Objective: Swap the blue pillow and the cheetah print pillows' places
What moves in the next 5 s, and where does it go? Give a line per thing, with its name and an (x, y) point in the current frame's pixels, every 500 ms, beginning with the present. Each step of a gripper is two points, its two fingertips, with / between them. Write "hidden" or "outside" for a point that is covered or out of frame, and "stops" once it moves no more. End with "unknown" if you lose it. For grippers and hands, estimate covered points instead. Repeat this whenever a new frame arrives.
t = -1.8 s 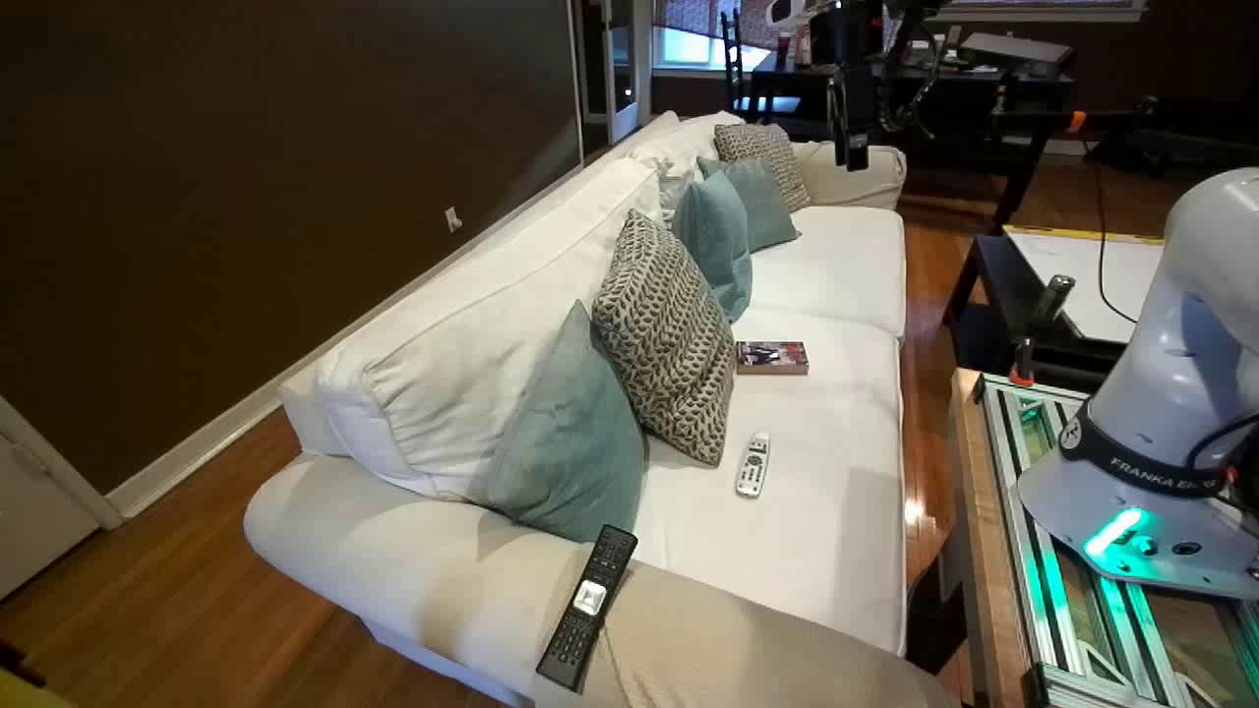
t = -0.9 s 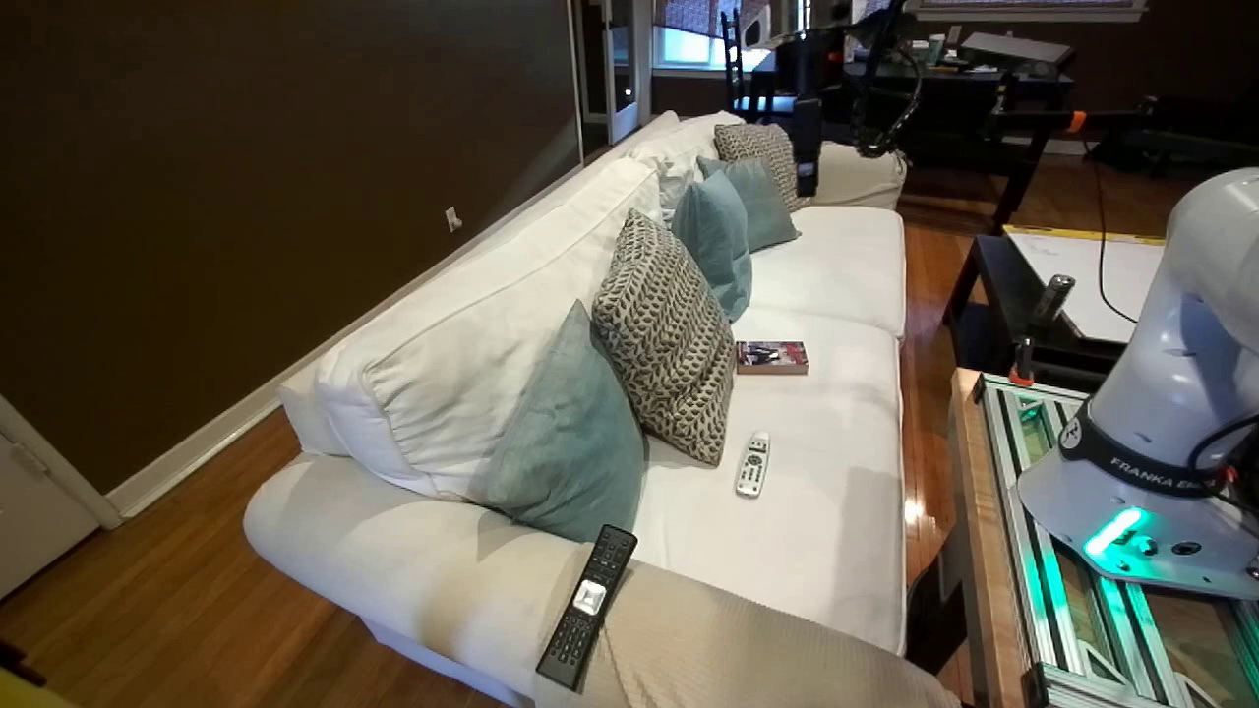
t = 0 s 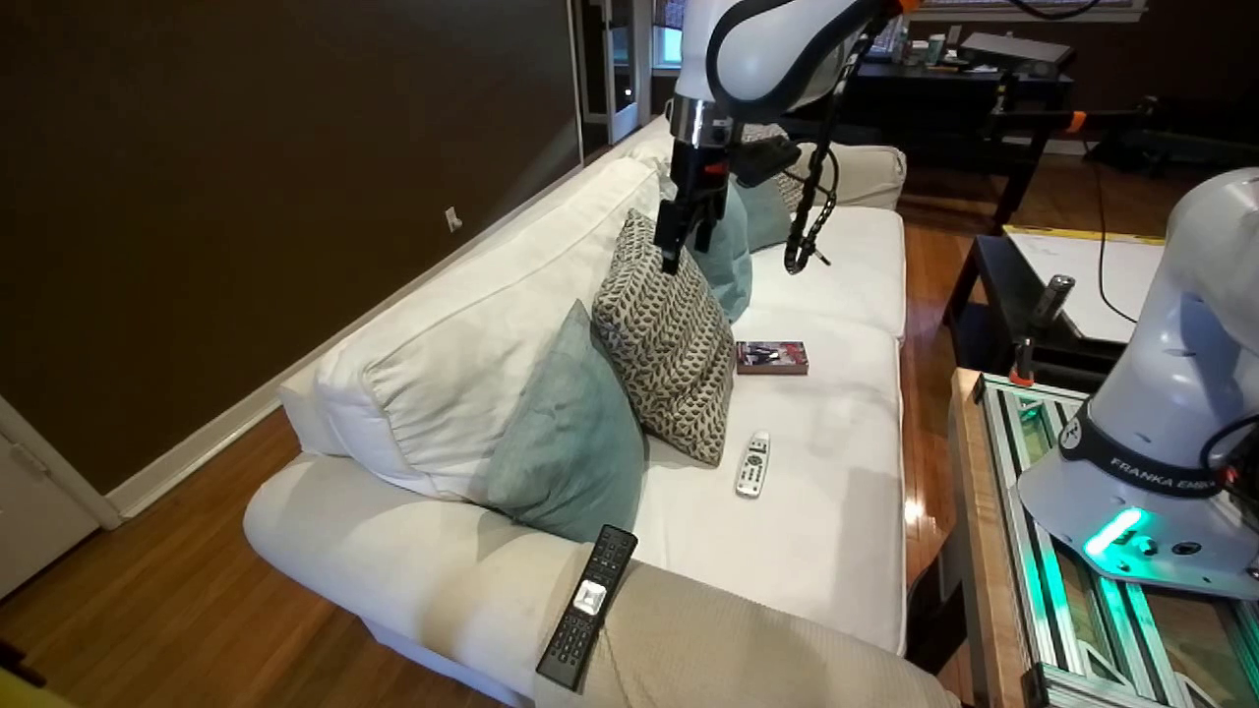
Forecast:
blue pillow: (567, 444) (567, 444) (567, 444) (567, 447) (567, 449) (567, 451) (568, 451) (569, 452) (581, 432) (615, 411) (680, 400)
gripper: (700, 252)/(672, 273) (672, 260)/(637, 278) (631, 299)/(589, 310) (609, 337)/(565, 348) (599, 353)/(556, 364) (593, 367)/(558, 377) (577, 377)/(565, 380) (578, 376)/(576, 376) (597, 349)/(596, 349) (631, 323)/(630, 323) (688, 311)/(686, 312)

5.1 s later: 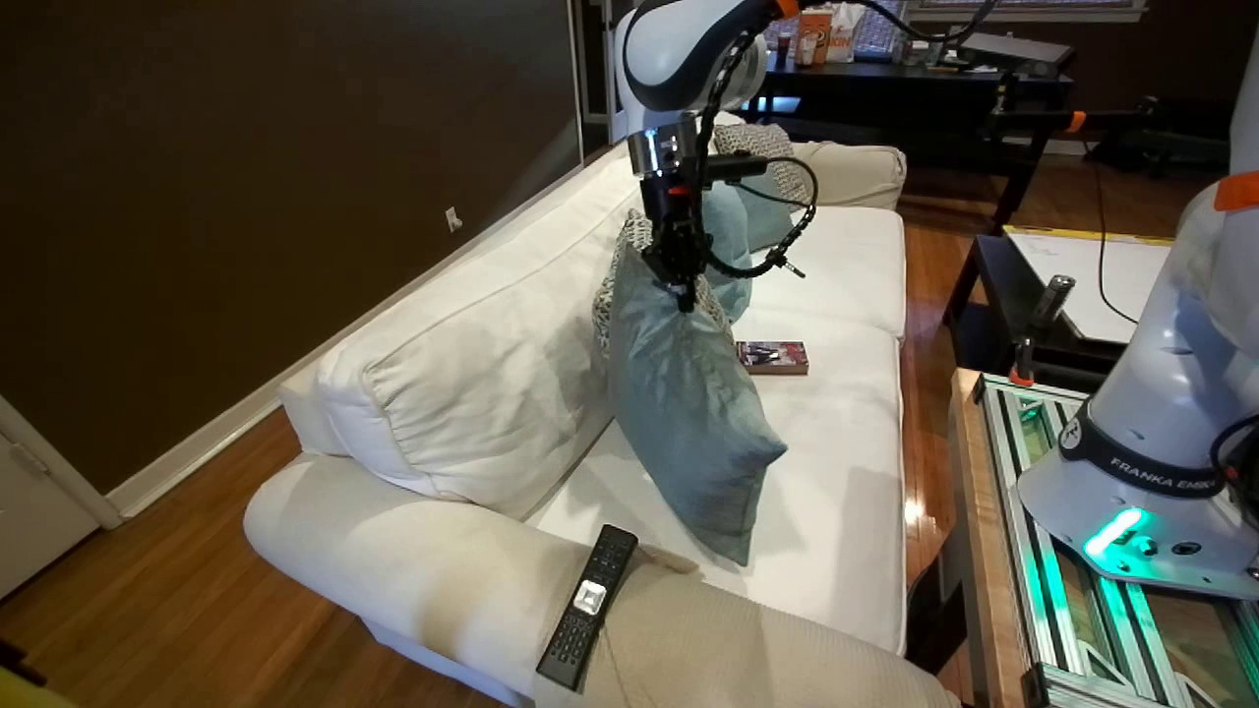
blue pillow: (689, 399) (717, 367) (746, 334) (773, 334) (801, 334) (815, 347) (814, 346) (779, 359) (756, 360) stops
gripper: (691, 309)/(690, 309) (731, 276)/(730, 276) (772, 238)/(771, 239) (808, 227)/(807, 227) (824, 236)/(823, 236) (848, 249)/(847, 249) (830, 248)/(829, 249) (800, 264)/(799, 264) (760, 235)/(737, 243) (711, 223)/(670, 224) (676, 259)/(634, 253)

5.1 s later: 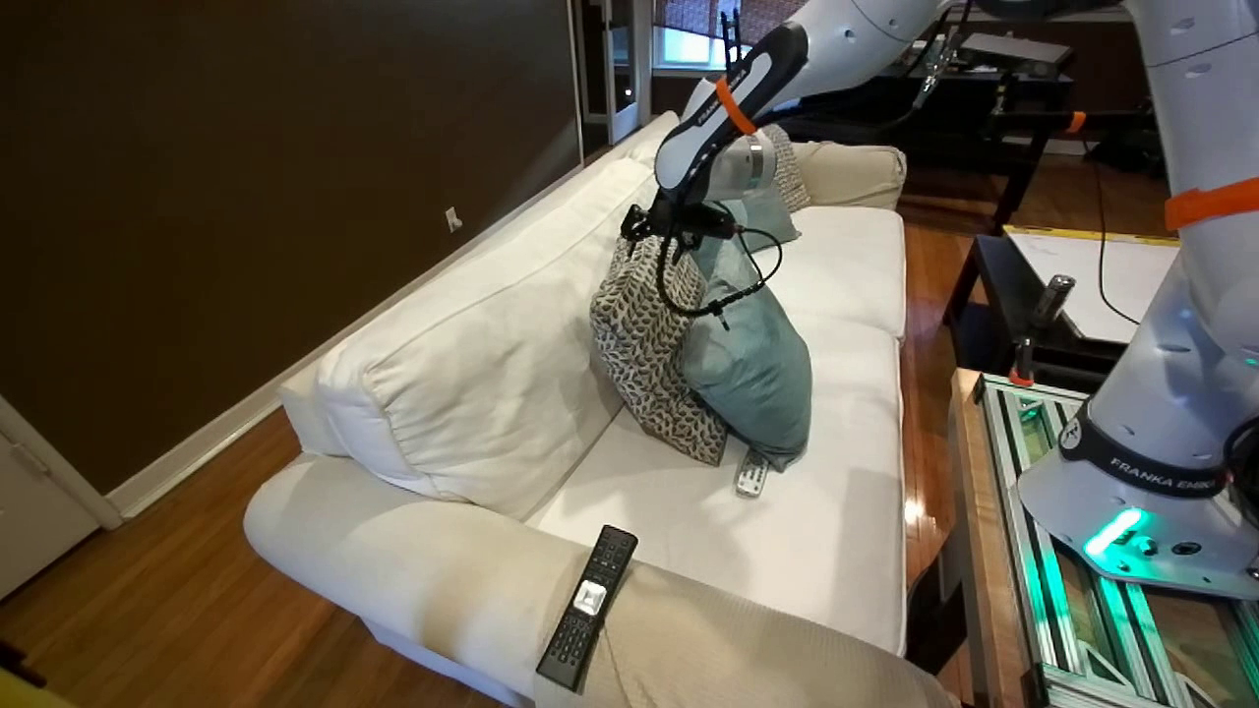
cheetah print pillow: (657, 340) (657, 346) (651, 352) (651, 348) (651, 349) (651, 351) (649, 353) (648, 355) (642, 349) (633, 353) (601, 371)
gripper: (673, 260)/(632, 255) (657, 276)/(617, 272) (614, 298)/(596, 295) (590, 300)/(589, 300) (634, 274)/(608, 277) (644, 278)/(605, 287) (634, 297)/(606, 304) (616, 305)/(609, 305) (605, 292)/(603, 292) (603, 289)/(600, 289) (575, 290)/(572, 290)

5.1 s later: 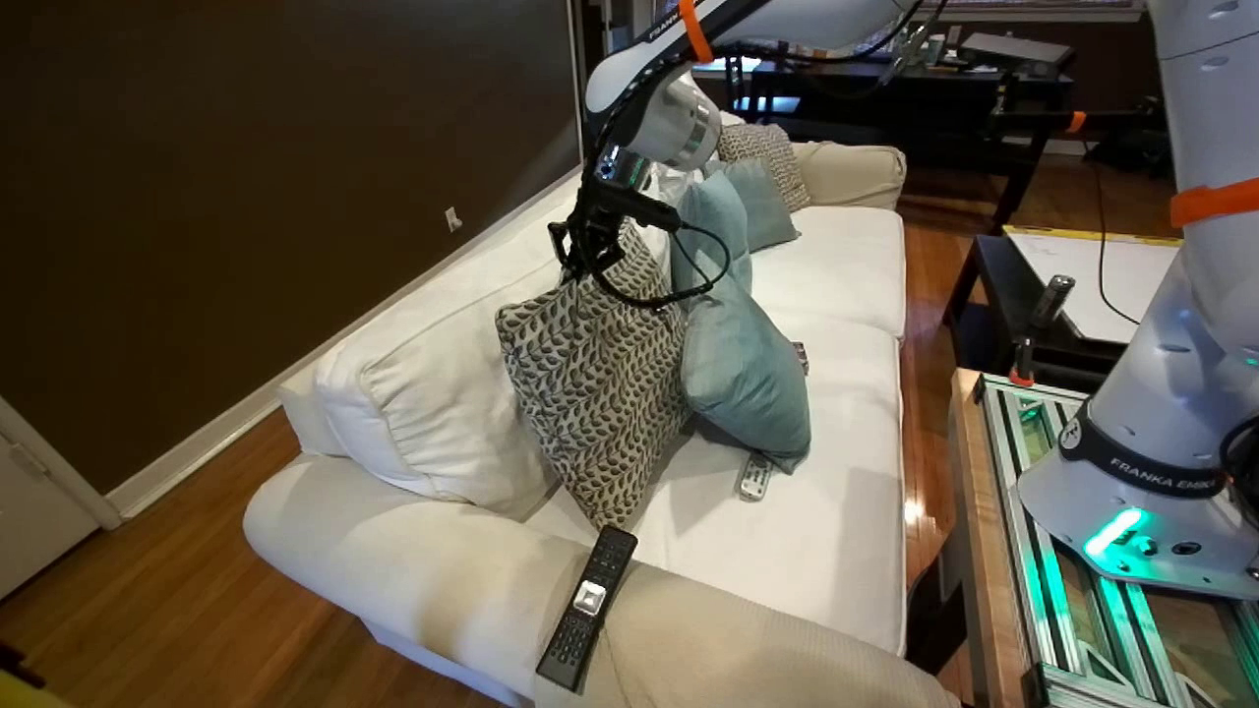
blue pillow: (742, 366) (735, 372) (724, 376) (724, 376) (724, 376) (724, 377) (724, 379) stops
cheetah print pillow: (596, 374) (575, 386) (580, 395) stops
gripper: (571, 292)/(568, 291) (545, 310)/(542, 308) (550, 284)/(519, 277) (635, 234)/(590, 237) (708, 232)/(667, 248) (730, 269)/(690, 286) (723, 306)/(684, 320) (711, 338)/(672, 350) (704, 363)/(667, 373) (692, 374)/(677, 378) (686, 370)/(684, 370)

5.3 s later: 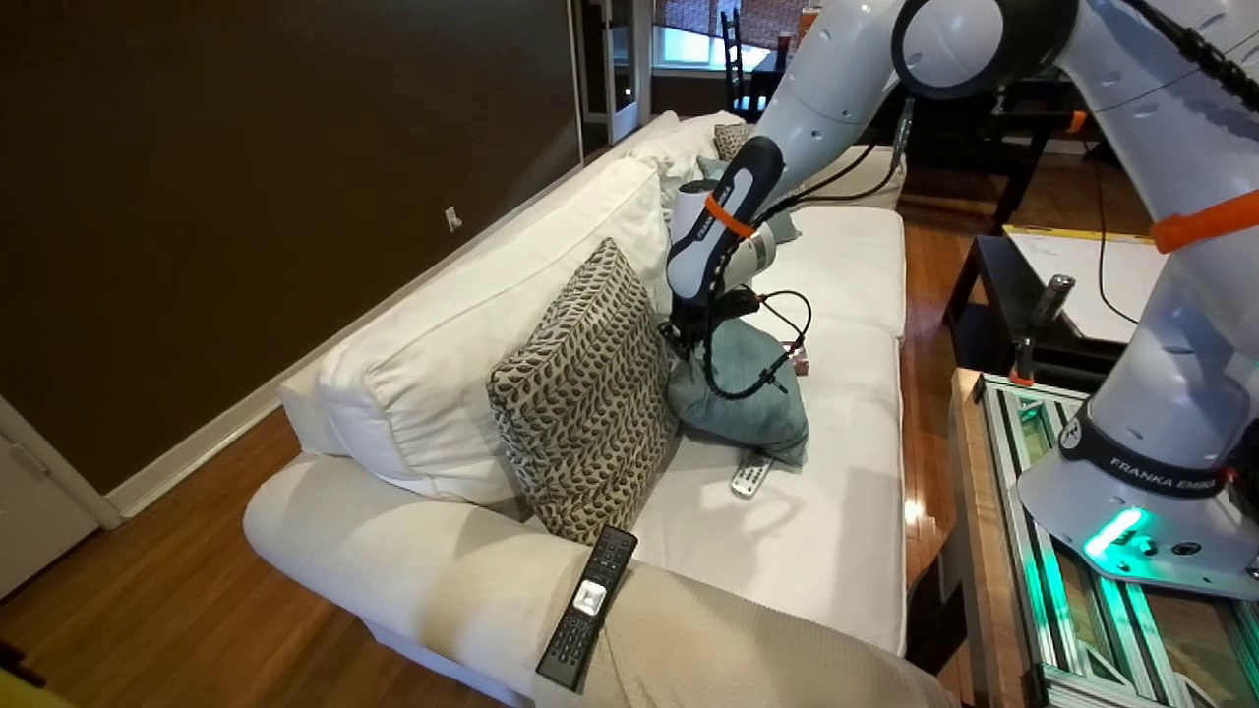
blue pillow: (732, 384) (726, 352) (715, 326) (701, 311) (702, 319) (704, 327) (692, 340) stops
gripper: (690, 357)/(688, 358) (708, 297)/(706, 297) (715, 257)/(713, 258) (711, 242)/(709, 242) (725, 229)/(723, 229) (717, 229)/(704, 230) (706, 225)/(670, 229) (692, 204)/(649, 207) (697, 188)/(656, 190) (740, 193)/(705, 199) (753, 173)/(717, 190)

